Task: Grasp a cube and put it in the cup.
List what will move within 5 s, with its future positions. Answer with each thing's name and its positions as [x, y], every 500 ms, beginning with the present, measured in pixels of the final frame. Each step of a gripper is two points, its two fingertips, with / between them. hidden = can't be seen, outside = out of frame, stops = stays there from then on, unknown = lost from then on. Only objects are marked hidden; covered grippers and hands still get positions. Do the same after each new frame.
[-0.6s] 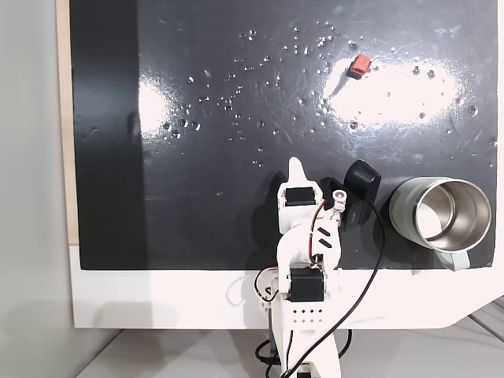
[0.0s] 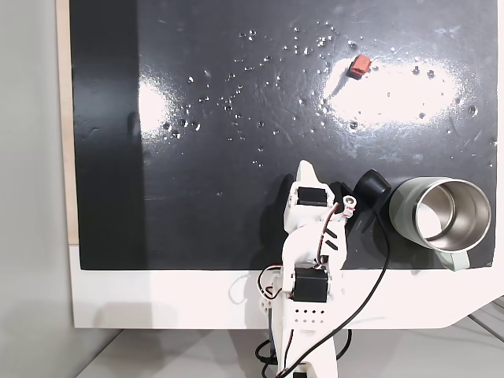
gripper: [308, 165]/[308, 165] [317, 148]/[317, 148] [359, 93]/[359, 93] [362, 74]/[362, 74] [360, 71]/[360, 71] [354, 83]/[372, 52] [358, 85]/[376, 54] [359, 84]/[375, 55] [356, 85]/[369, 55] [355, 86]/[366, 62] [358, 85]/[362, 75]

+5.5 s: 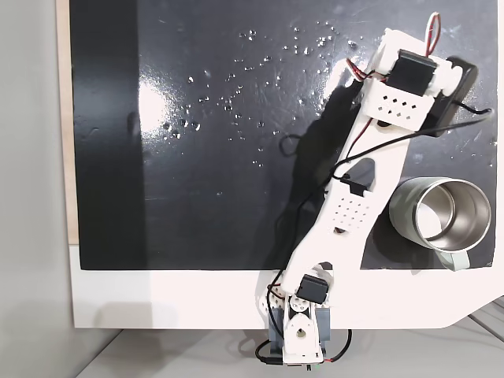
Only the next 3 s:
small red cube: hidden hidden [459, 99] [502, 201] [484, 214] [463, 212] [442, 211]
gripper: [382, 70]/[388, 60] [426, 57]/[436, 46] [466, 114]/[477, 102] [502, 211]/outside [483, 222]/[489, 213] [456, 225]/[459, 216] [463, 237]/[473, 209]

